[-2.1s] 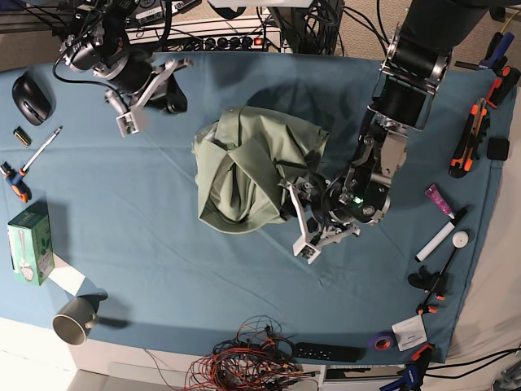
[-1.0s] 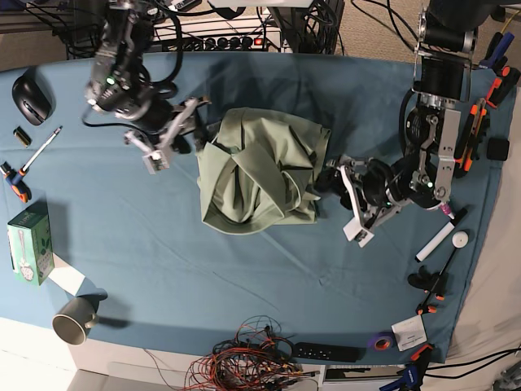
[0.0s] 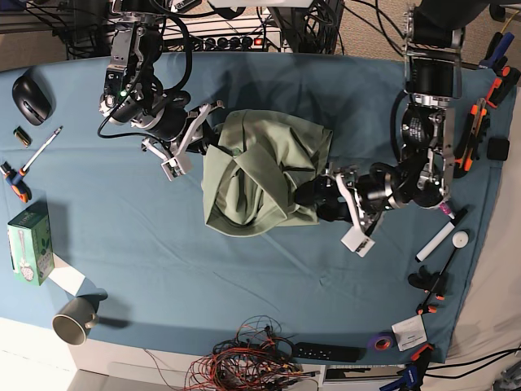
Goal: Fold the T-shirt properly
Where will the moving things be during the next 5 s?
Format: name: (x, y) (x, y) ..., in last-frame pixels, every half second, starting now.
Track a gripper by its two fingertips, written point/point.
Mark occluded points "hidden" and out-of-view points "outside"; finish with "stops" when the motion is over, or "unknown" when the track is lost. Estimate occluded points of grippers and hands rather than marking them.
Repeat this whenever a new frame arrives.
light green collared T-shirt: (264, 170) (264, 170) (264, 170) (266, 174) (268, 179) stops
robot's left gripper: (319, 218)/(298, 205) (312, 213)/(292, 202) (296, 223)/(278, 215) (283, 216)/(279, 215) (303, 231)/(301, 230) (304, 235)/(302, 234) (305, 236)/(303, 235) (307, 236)/(300, 234) (319, 253)/(305, 247) (354, 204)/(346, 197) (353, 162)/(343, 155)
robot's right gripper: (217, 138)/(214, 139) (217, 138)/(214, 139) (217, 138)/(214, 139) (217, 138)/(214, 139) (211, 140)/(208, 141) (209, 140)/(206, 141) (212, 134)/(209, 134) (215, 129)/(204, 134) (201, 145)/(188, 150) (186, 154)/(173, 157) (192, 155)/(179, 160)

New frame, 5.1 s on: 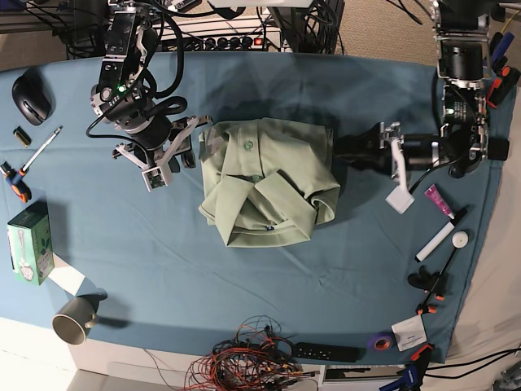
robot's left gripper: (346, 168)/(336, 158) (319, 176)/(310, 164) (331, 160)/(320, 149) (319, 163)/(307, 154) (308, 155)/(301, 147) (308, 146)/(301, 139) (309, 133)/(303, 126) stops
robot's right gripper: (192, 155)/(179, 160) (199, 130)/(187, 135) (212, 124)/(201, 130) (194, 127)/(183, 134) (192, 131)/(181, 139) (195, 132)/(184, 139) (193, 158)/(182, 166) (229, 157)/(213, 166) (231, 138)/(215, 147) (224, 128)/(208, 138) (216, 122)/(202, 132)

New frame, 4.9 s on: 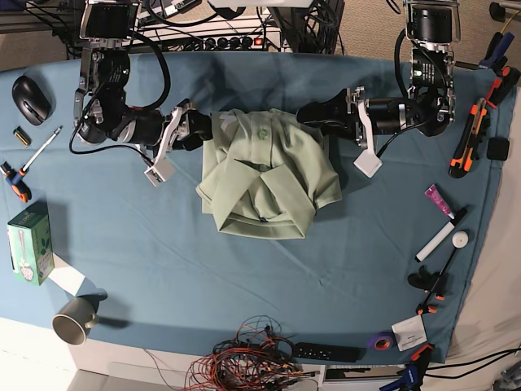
robot's left gripper: (309, 132)/(303, 125) (322, 132)/(315, 124) (322, 132)/(315, 125) (310, 135)/(303, 128) (310, 135)/(303, 128) (308, 135)/(307, 134) (324, 136)/(323, 135) (331, 131)/(330, 130) (331, 129)/(330, 128) (333, 130)/(328, 126) (346, 130)/(341, 126)
robot's right gripper: (215, 122)/(200, 132) (204, 122)/(191, 132) (216, 123)/(206, 133) (225, 113)/(215, 123) (226, 111)/(215, 120) (229, 112)/(227, 114) (222, 110)/(220, 111) (210, 110)/(208, 111) (210, 110)/(208, 111) (208, 110)/(203, 114) (160, 142)/(153, 144)

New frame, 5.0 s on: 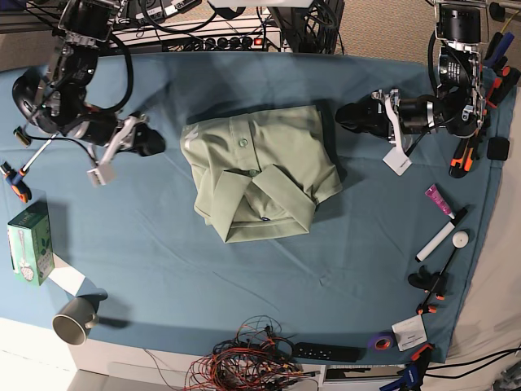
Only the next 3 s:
robot's left gripper: (346, 130)/(341, 126) (379, 145)/(377, 144) (396, 91)/(396, 91) (387, 19)/(387, 19) (399, 16)/(399, 16) (354, 12)/(353, 12) (367, 46)/(366, 46)
robot's right gripper: (163, 141)/(157, 143) (136, 144)/(132, 145) (152, 90)/(152, 90) (159, 38)/(159, 38) (161, 18)/(161, 18) (179, 30)/(179, 30) (153, 33)/(153, 33)

